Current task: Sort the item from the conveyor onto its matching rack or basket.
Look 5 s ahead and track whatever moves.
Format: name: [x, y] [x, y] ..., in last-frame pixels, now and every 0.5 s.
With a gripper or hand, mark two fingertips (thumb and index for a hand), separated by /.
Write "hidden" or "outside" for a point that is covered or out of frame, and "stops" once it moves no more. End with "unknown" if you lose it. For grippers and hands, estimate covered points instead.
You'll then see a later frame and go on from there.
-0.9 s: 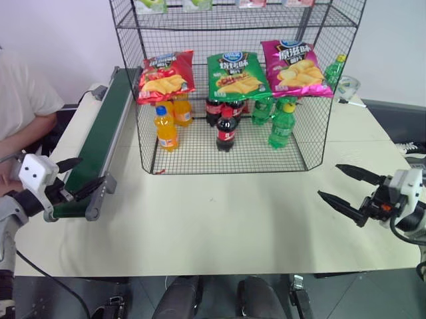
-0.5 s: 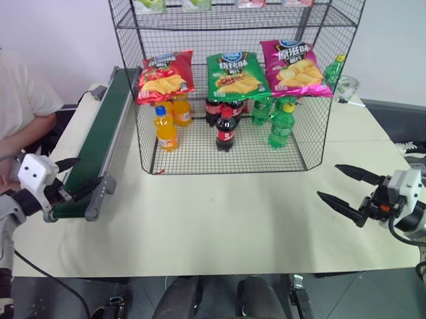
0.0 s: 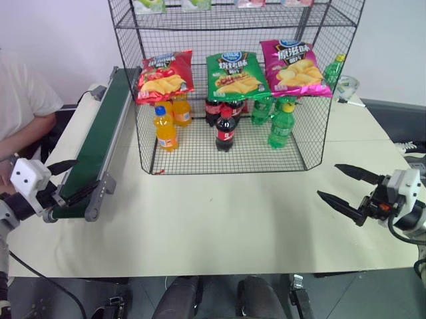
red chip bag: [166, 77] [166, 77] [121, 67] [76, 57] [61, 57] [118, 77] [116, 86] [105, 102] [97, 120] [87, 143] [74, 169]
left gripper: [78, 161]/[100, 181] [74, 170]/[96, 187] [82, 166]/[107, 178] [91, 161]/[117, 168] [112, 164]/[138, 165] [133, 176]/[156, 170] [139, 174]/[164, 171] [110, 177]/[139, 193] [43, 199]/[65, 222] [36, 203]/[58, 222] [46, 203]/[69, 219]
right gripper: [334, 165]/[316, 191] [326, 166]/[310, 193] [320, 165]/[304, 192] [315, 165]/[299, 191] [309, 164]/[294, 191] [307, 163]/[292, 189] [305, 159]/[290, 186] [274, 176]/[267, 208] [256, 180]/[252, 213] [249, 189]/[248, 226] [249, 186]/[248, 222]
hand on the right: outside outside outside outside [33, 35]/[47, 48] [124, 77]/[130, 78] [81, 74]/[93, 68] [39, 111]/[42, 117] [35, 116]/[38, 123] [37, 117]/[41, 124] [40, 118]/[45, 125]

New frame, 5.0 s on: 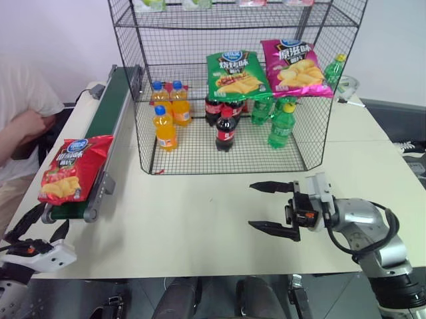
red chip bag: [74, 169] [63, 196] [62, 202] [74, 166] [119, 115] [151, 78] [151, 73] [157, 73] [166, 75] stops
left gripper: [46, 203]/[69, 219] [44, 203]/[61, 224] [55, 207]/[59, 218] [68, 167]/[68, 177] [112, 112]/[113, 123] [144, 74]/[147, 84] [151, 68]/[154, 78] [156, 65]/[163, 77] [155, 61]/[172, 79] [145, 85]/[164, 102] [123, 125]/[143, 137]
right gripper: [249, 186]/[248, 222] [251, 184]/[249, 219] [253, 182]/[250, 217] [261, 172]/[255, 204] [280, 149]/[265, 174] [288, 132]/[266, 154] [285, 127]/[261, 149] [282, 125]/[258, 148] [280, 126]/[256, 149] [285, 131]/[261, 154] [293, 138]/[271, 163]
hand on the right: [40, 118]/[45, 125] [40, 118]/[45, 125] [41, 118]/[46, 126] [47, 123]/[52, 133] [52, 126]/[58, 134] [53, 126]/[58, 134] [53, 126]/[58, 134] [54, 125]/[58, 133] [55, 124]/[59, 132] [53, 125]/[57, 133] [49, 127]/[53, 134]

